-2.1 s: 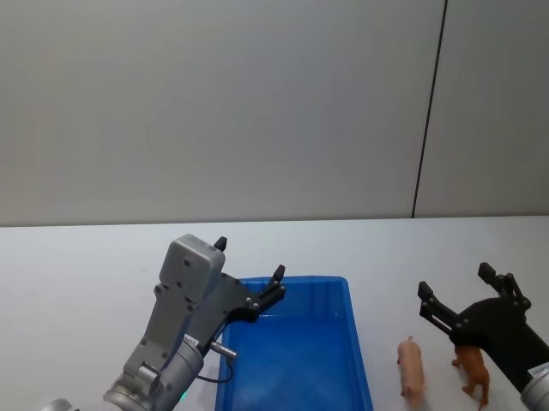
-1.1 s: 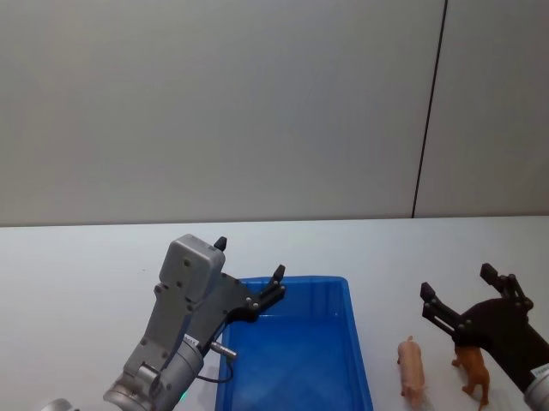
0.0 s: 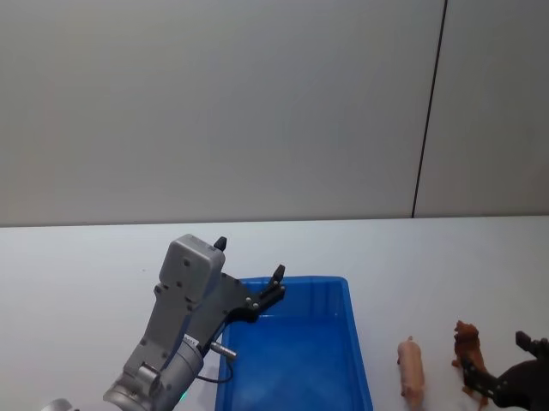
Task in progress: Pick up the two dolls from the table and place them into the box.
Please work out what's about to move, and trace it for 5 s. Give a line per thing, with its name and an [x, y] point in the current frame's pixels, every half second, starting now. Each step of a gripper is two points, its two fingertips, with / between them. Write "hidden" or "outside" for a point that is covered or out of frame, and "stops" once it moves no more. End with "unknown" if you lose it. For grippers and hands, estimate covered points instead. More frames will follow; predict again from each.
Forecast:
brown toy lion: [471, 361] [471, 361] [471, 361] [466, 349] [459, 308] [415, 271] [338, 312] [274, 396] stops
robot's right gripper: [464, 362]/[517, 340] [458, 380]/[509, 360] [458, 379]/[492, 366] [467, 365]/[482, 360] [459, 323]/[474, 317] [416, 288]/[431, 280] [345, 302]/[361, 290] [316, 319]/[352, 291] [351, 320]/[396, 290] [386, 343]/[434, 317] [395, 375]/[442, 352]

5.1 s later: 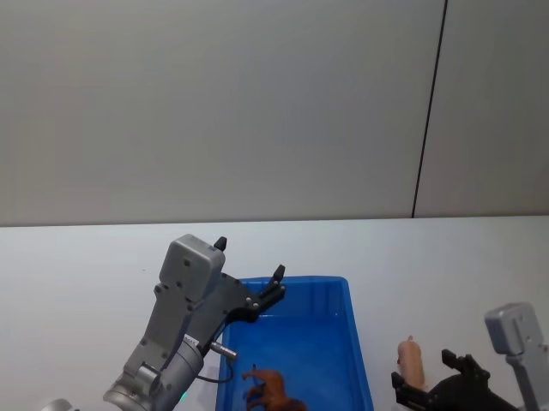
pink toy pig: [411, 372] [413, 372] [409, 355] [405, 321] [366, 297] [302, 352] [288, 355] [274, 358] stops
robot's left gripper: [223, 239]/[278, 266] [223, 239]/[278, 266] [223, 239]/[278, 266] [223, 239]/[278, 266] [223, 239]/[278, 266] [223, 239]/[278, 266] [223, 239]/[278, 266] [223, 239]/[278, 266] [207, 245]/[262, 272] [163, 273]/[219, 298] [134, 315]/[190, 334]
robot's right gripper: [395, 379]/[442, 357] [396, 381]/[434, 365] [407, 368]/[424, 361] [407, 335]/[425, 327] [372, 296]/[389, 286] [321, 301]/[349, 282] [329, 307]/[373, 276] [361, 311]/[406, 278] [371, 313]/[416, 279] stops

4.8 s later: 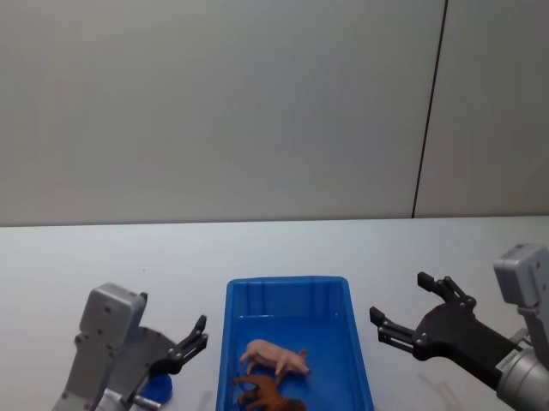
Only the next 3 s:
small blue toy: [154, 384] [154, 384] [154, 384] [154, 383] [154, 378] [174, 334] [238, 300]
robot's left gripper: [142, 297]/[198, 319] [130, 335]/[185, 353] [131, 353]/[184, 369] [138, 362]/[180, 375] [148, 361]/[172, 369] [170, 317]/[189, 324] [238, 278]/[257, 288]

